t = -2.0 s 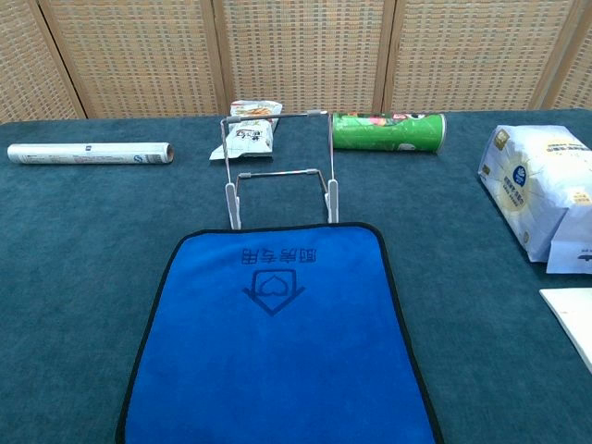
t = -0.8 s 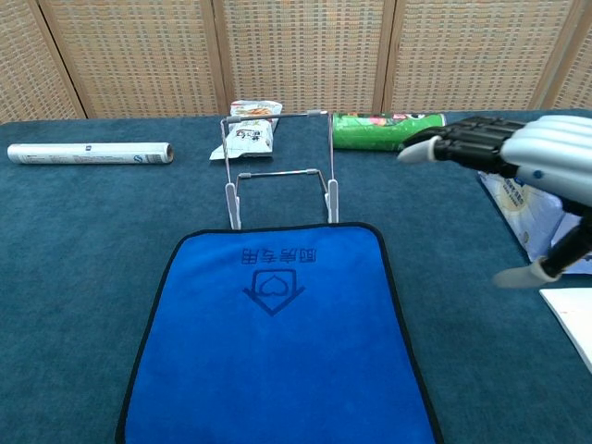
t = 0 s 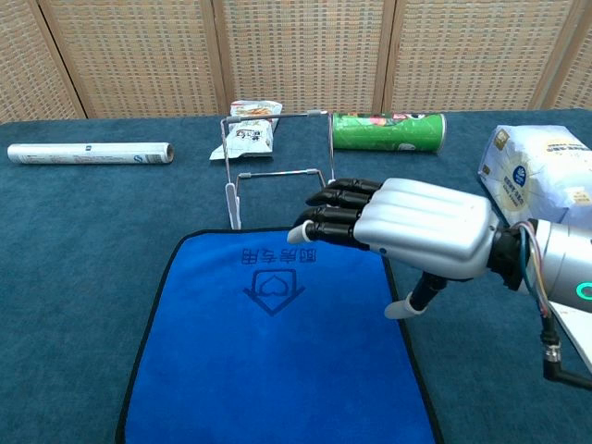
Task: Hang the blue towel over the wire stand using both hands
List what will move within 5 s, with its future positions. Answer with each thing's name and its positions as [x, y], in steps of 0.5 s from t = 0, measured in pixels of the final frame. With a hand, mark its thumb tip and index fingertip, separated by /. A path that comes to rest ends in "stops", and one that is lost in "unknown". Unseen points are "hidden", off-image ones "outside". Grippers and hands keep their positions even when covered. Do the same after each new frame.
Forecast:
blue towel: [278, 342] [278, 342] [278, 342] [278, 342] [276, 342] [270, 342] [265, 341] stops
left robot hand: outside outside outside outside outside outside outside [22, 254]/[66, 166] [114, 296]/[177, 240] [132, 322]/[197, 275] [144, 325]/[208, 281]
right robot hand: [387, 313]/[289, 240] [376, 314]/[282, 256] [388, 304]/[298, 257] [384, 307]/[295, 262] [368, 304]/[283, 255] [351, 291]/[309, 271] [333, 289]/[319, 285] [335, 284]/[322, 280] [341, 276]/[328, 273] stops

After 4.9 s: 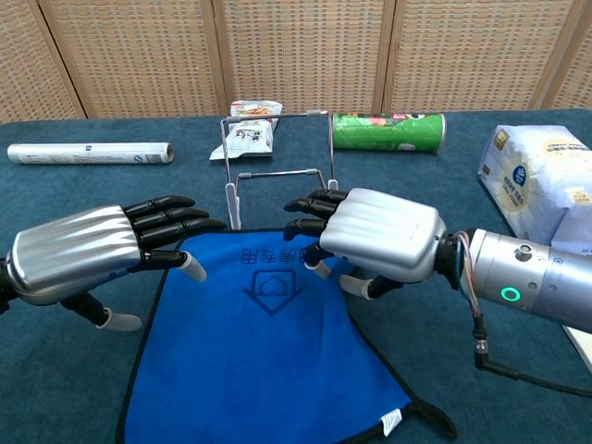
blue towel: [262, 339] [264, 339] [266, 338] [268, 334] [258, 292] [254, 202] [259, 122] [265, 83] [269, 118] [275, 139] [274, 138]
left robot hand: [139, 324]/[203, 278] [164, 330]/[228, 290] [178, 315]/[224, 299] [180, 299]/[197, 299] [169, 227]/[195, 219] [164, 134]/[196, 117] [182, 49]/[216, 28] [201, 9]/[227, 0] [204, 60]/[223, 45] [216, 91]/[231, 77] [206, 98]/[221, 83]
right robot hand: [340, 280]/[327, 277] [341, 280]/[329, 276] [341, 280]/[329, 276] [344, 275]/[331, 269] [338, 219]/[324, 210] [326, 114]/[315, 105] [319, 29]/[309, 16] [321, 0]/[312, 0] [338, 54]/[331, 46] [338, 84]/[333, 75] [347, 78]/[341, 69]

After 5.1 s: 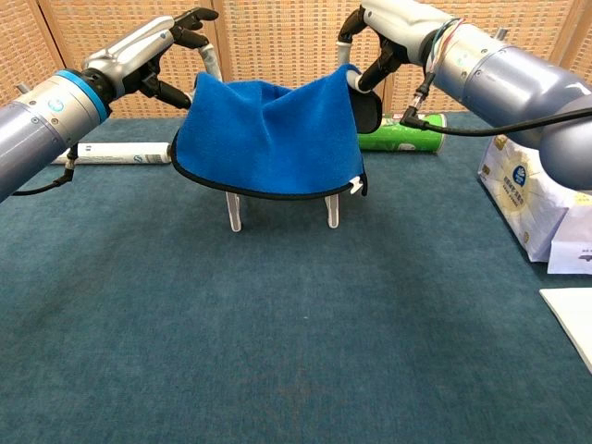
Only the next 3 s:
blue towel: [274, 137] [273, 142] [269, 150] [269, 160] [265, 166] stops
left robot hand: [204, 98]/[218, 83] [189, 115]/[202, 100] [179, 126]/[194, 97] [177, 134]/[200, 73] [169, 146]/[194, 64] [118, 158]/[142, 63] [18, 180]/[35, 65]
right robot hand: [349, 76]/[343, 67] [356, 83]/[351, 74] [355, 95]/[347, 72] [349, 110]/[333, 51] [352, 128]/[331, 35] [412, 127]/[383, 24] [575, 152]/[559, 16]

